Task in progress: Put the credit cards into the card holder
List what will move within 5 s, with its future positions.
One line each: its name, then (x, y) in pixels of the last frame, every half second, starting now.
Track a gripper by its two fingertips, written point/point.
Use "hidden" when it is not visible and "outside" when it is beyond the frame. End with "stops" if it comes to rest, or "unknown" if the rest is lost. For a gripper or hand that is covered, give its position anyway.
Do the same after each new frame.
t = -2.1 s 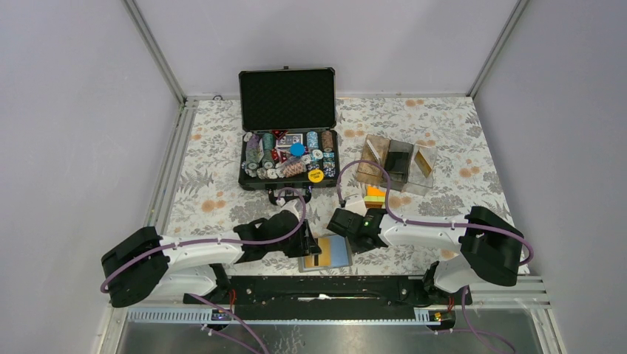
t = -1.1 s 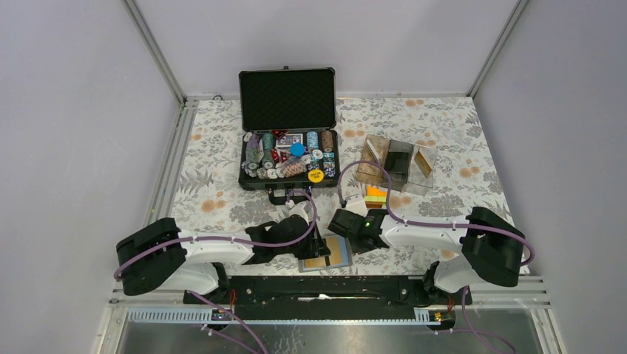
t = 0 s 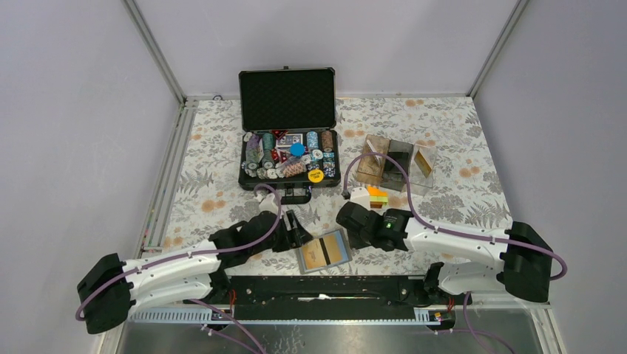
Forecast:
grey card holder: (323, 251) (320, 254) (319, 257) (322, 257) (324, 256) (324, 253) (323, 252) (322, 253) (320, 254) (321, 249) (324, 228)
robot's left gripper: (296, 240)/(311, 236) (296, 250)/(306, 247) (299, 251)/(306, 248) (284, 244)/(293, 240) (279, 245)/(292, 240) (281, 239)/(300, 233) (287, 240)/(306, 235) (293, 243)/(311, 239) (301, 246)/(308, 245) (304, 247)/(309, 247) (294, 212)/(313, 209)
robot's right gripper: (351, 239)/(351, 239) (329, 240)/(329, 240) (315, 249)/(315, 249) (307, 257)/(307, 257) (293, 265)/(305, 259) (310, 235)/(327, 227) (328, 248)/(345, 242) (323, 250)/(338, 245) (320, 251)/(334, 246) (320, 254)/(325, 253) (328, 231)/(328, 231)

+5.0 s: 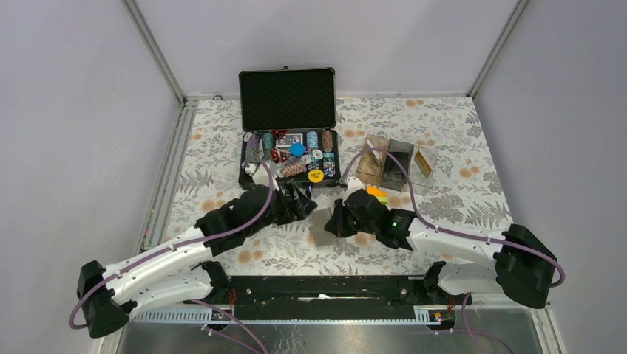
grey card holder: (324, 227) (320, 221) hidden (312, 211) (311, 225) (312, 240) (310, 239) stops
robot's left gripper: (295, 208)/(315, 204) (303, 205)/(323, 196) (314, 203)/(320, 201) (315, 204)/(316, 203) (294, 209)/(295, 209) (299, 230)/(299, 231) (298, 221)/(302, 233) (308, 232)/(311, 235) (307, 232)/(308, 233) (307, 236)/(309, 237) (308, 238)/(309, 239)
robot's right gripper: (328, 227)/(328, 227) (320, 215)/(320, 215) (322, 216)/(322, 216) (311, 226)/(333, 208) (323, 233)/(338, 215) (326, 252)/(328, 232) (318, 244)/(318, 244) (314, 237)/(314, 237) (330, 229)/(339, 215) (327, 222)/(333, 216) (327, 220)/(330, 216)

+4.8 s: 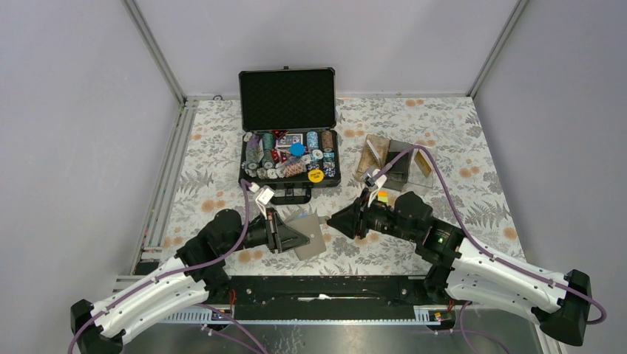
grey card holder: (307, 236) (307, 237) (306, 237) (306, 237) (306, 237) (305, 238) (305, 239) (304, 240) (306, 243) (312, 249) (312, 251)
robot's right gripper: (327, 221)/(331, 216) (328, 219)/(329, 218) (327, 223)/(327, 223) (322, 233)/(322, 233) (316, 232)/(316, 232) (312, 237)/(312, 237) (314, 239)/(314, 239) (316, 241)/(316, 241) (314, 242)/(314, 242) (315, 237)/(315, 237) (320, 245)/(320, 245)

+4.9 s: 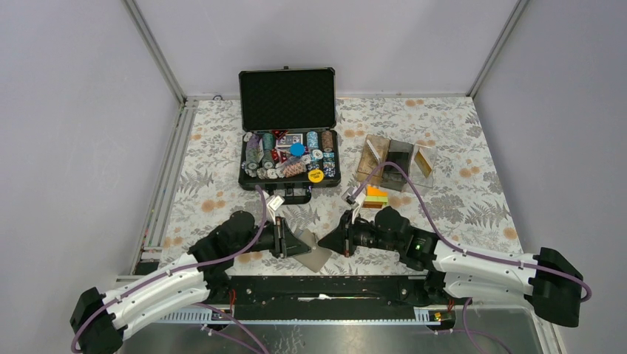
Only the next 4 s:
grey card holder: (312, 250) (312, 252) (310, 254) (308, 256) (305, 259) (303, 261) (302, 247) (300, 229) (297, 224)
robot's left gripper: (309, 247)/(310, 248) (307, 249)/(309, 250) (307, 249)/(309, 250) (306, 251)/(308, 251) (303, 254)/(305, 255) (301, 258)/(304, 258) (301, 249)/(304, 250) (293, 227)/(298, 225) (246, 203)/(266, 190)
robot's right gripper: (318, 242)/(318, 242) (318, 250)/(318, 250) (314, 251)/(314, 251) (313, 254)/(313, 254) (308, 257)/(308, 257) (305, 260)/(305, 260) (304, 259)/(307, 256) (330, 229)/(349, 219) (381, 199)/(407, 204)

